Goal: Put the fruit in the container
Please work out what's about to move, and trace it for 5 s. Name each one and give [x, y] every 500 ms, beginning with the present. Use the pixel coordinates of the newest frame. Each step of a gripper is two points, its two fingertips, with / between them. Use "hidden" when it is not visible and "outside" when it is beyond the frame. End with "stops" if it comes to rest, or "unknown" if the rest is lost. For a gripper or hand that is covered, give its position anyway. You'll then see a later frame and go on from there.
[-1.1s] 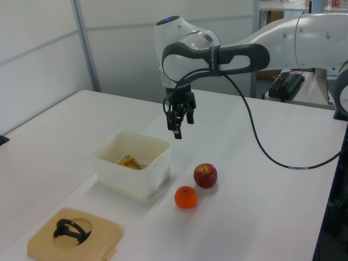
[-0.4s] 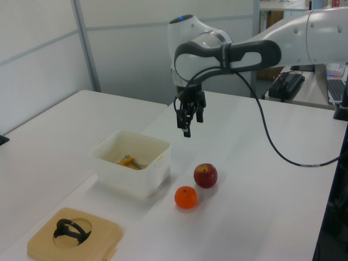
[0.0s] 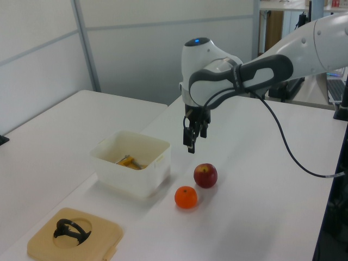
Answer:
red apple: [206, 176] [206, 176] [207, 175] [197, 159] [170, 137] [153, 148] [152, 163] stops
gripper: [203, 138]/[192, 152] [208, 157]/[198, 172] [212, 168]/[204, 183] [204, 155]/[195, 170] [179, 126]/[165, 136] [160, 139]/[144, 148] [175, 139]/[158, 150] [202, 157]/[191, 173] [193, 176]/[185, 194] [191, 182]/[184, 202] [191, 186]/[186, 201]

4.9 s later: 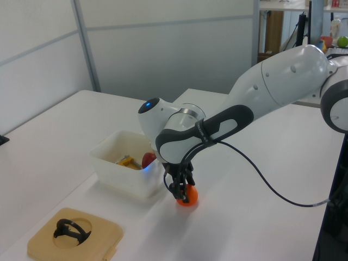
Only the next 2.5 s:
orange: [186, 195] [182, 188] [164, 154] [149, 139] hidden hidden
gripper: [192, 185]/[186, 201] [187, 180]/[182, 195] [172, 148]/[163, 160] [157, 137]/[145, 147] [159, 134]/[143, 147] [184, 124]/[170, 137]

